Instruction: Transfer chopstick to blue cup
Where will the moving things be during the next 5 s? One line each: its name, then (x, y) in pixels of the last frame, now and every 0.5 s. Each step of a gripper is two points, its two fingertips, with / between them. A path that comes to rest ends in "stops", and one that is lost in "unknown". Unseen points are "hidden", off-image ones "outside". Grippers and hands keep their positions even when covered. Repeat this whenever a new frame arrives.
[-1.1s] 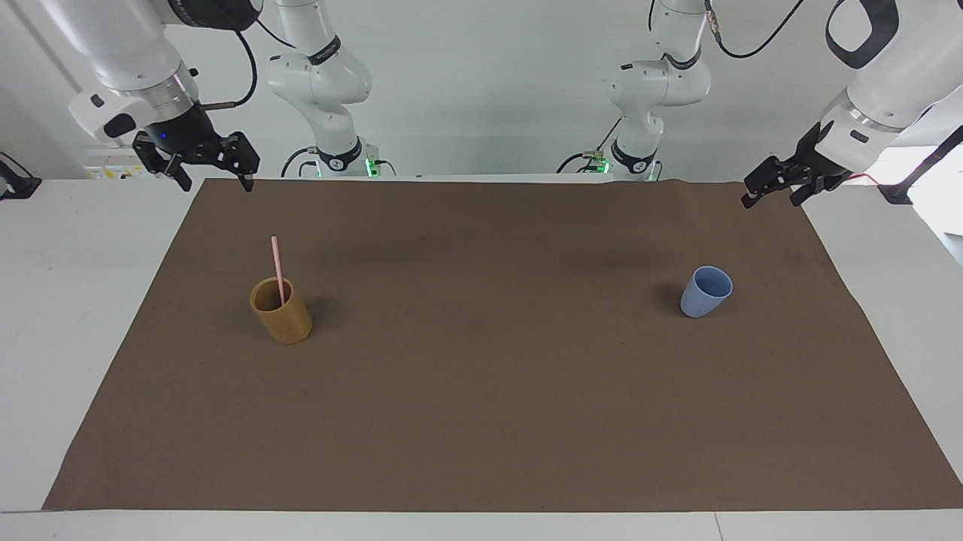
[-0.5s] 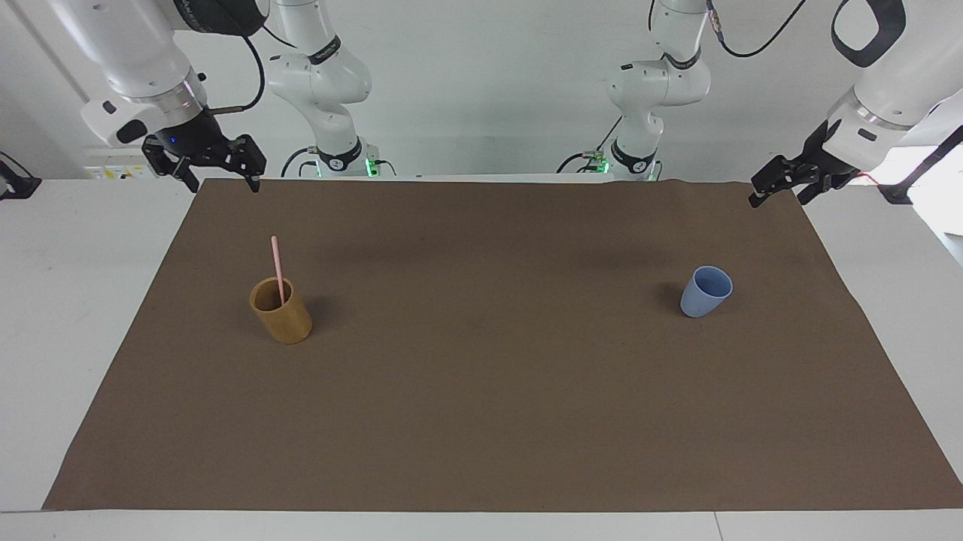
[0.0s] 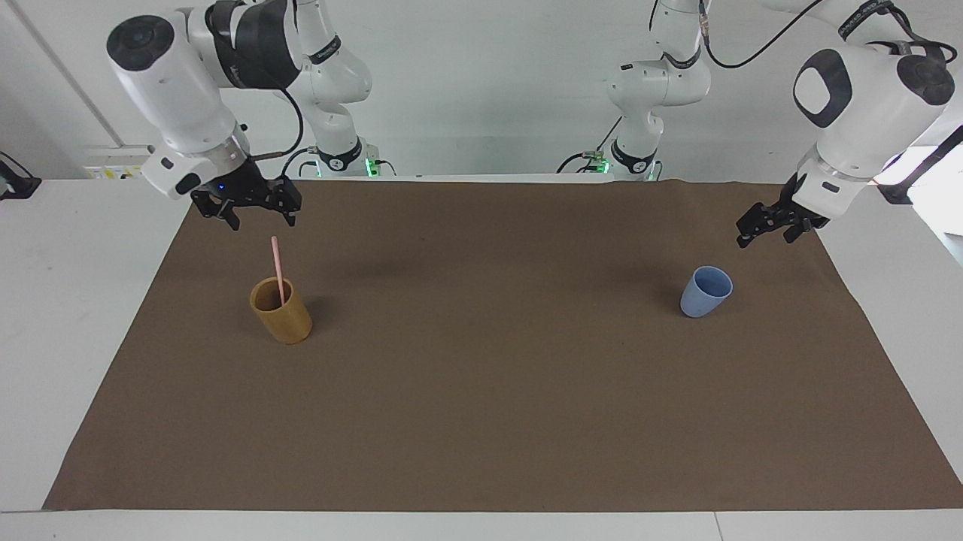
pink chopstick: (280, 284) (280, 284) (280, 284) (280, 284) (280, 284) (278, 286) (274, 282) (268, 246) (325, 193) (436, 187) (486, 217)
blue cup: (706, 292) (706, 292) (706, 292) (706, 292) (707, 281) (633, 256) (526, 278) (499, 281) stops
robot's left gripper: (743, 244)/(787, 238) (738, 250)/(778, 244) (721, 265)/(757, 258) (707, 277)/(727, 269) (725, 268)/(726, 267) (639, 241)/(641, 240) (538, 268)/(539, 267) (509, 270)/(515, 267) (510, 273)/(542, 255) (609, 267)/(645, 251) (742, 225)/(788, 219)
robot's right gripper: (240, 228)/(292, 224) (253, 255)/(296, 252) (267, 260)/(294, 258) (272, 261)/(290, 260) (273, 262)/(286, 260) (272, 261)/(277, 261) (269, 259)/(273, 259) (249, 204)/(254, 204) (302, 142)/(307, 142) (431, 142)/(435, 142) (492, 183)/(496, 184)

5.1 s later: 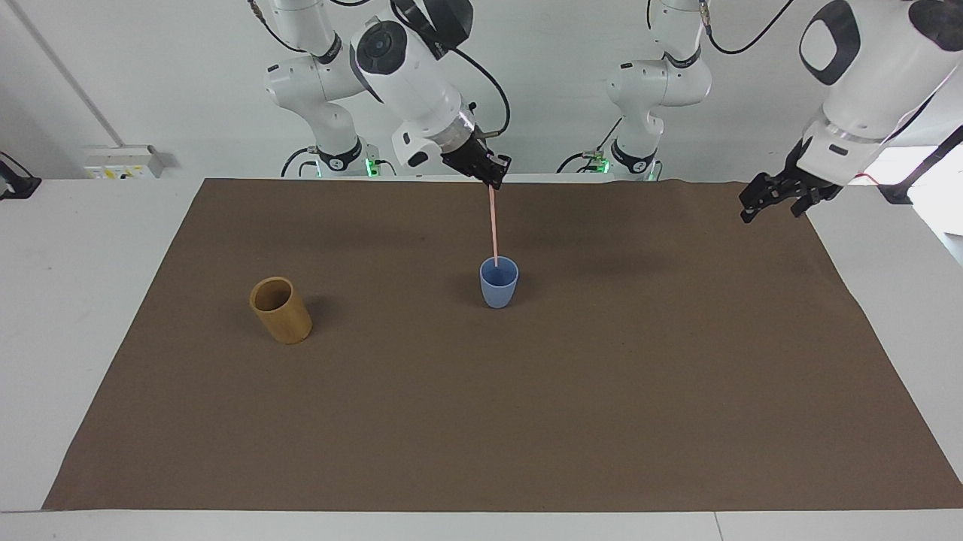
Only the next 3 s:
pink chopstick: (494, 222) (495, 223) (498, 230) (500, 243) (501, 255) stops
robot's right gripper: (496, 186)/(499, 187) (499, 186)/(502, 187) (502, 195)/(505, 196) (485, 191)/(517, 198) (327, 204)/(377, 210) (204, 174)/(261, 179) (195, 175)/(253, 178)

